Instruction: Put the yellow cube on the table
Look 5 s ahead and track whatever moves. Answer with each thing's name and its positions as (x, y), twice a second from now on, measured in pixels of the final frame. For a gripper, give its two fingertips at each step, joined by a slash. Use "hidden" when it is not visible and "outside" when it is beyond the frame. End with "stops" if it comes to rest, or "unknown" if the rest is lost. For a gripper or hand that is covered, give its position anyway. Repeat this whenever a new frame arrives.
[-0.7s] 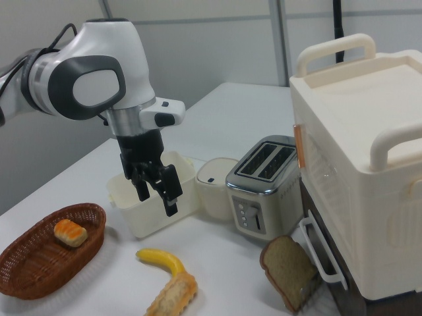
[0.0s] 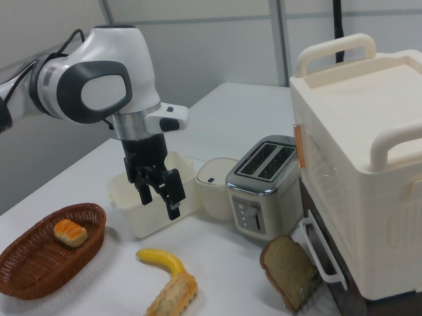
gripper: (175, 218)/(150, 204) (175, 219)/(150, 205) (174, 227)/(149, 214) (175, 229)/(149, 216) (180, 240)/(154, 227) (183, 248)/(158, 234) (212, 257)/(178, 245) (251, 310)/(206, 297) outside outside (234, 312)/(207, 306)

